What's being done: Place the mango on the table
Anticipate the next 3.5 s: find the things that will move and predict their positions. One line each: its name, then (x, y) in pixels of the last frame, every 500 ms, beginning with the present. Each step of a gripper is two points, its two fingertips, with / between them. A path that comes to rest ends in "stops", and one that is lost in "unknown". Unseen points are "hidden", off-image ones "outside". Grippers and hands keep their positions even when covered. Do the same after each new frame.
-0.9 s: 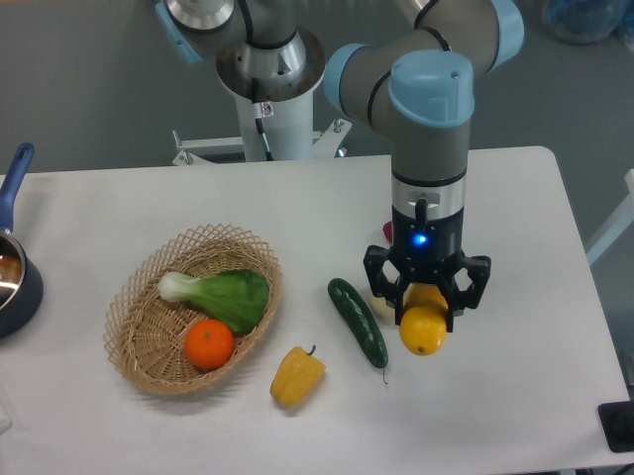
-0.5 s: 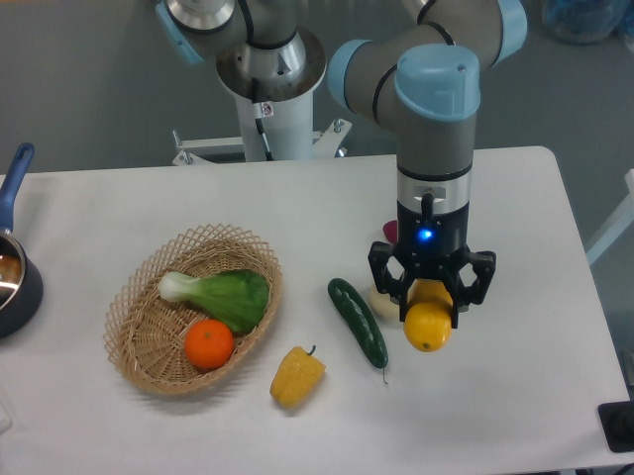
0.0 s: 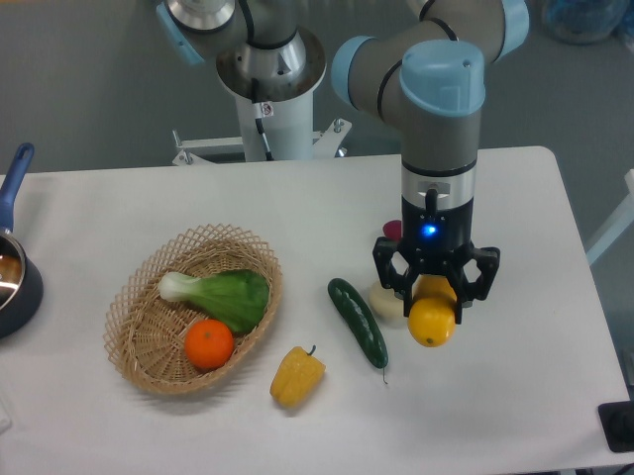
yellow mango: (433, 309) (414, 318) (419, 355) (431, 385) (428, 384) (429, 377) stops
gripper: (443, 318)/(424, 315) (412, 315)/(396, 310) (424, 359)/(409, 355) (438, 391)/(424, 384) (436, 394)/(421, 387) (444, 384)/(422, 374) (479, 393)/(422, 370) (566, 346)/(499, 328)

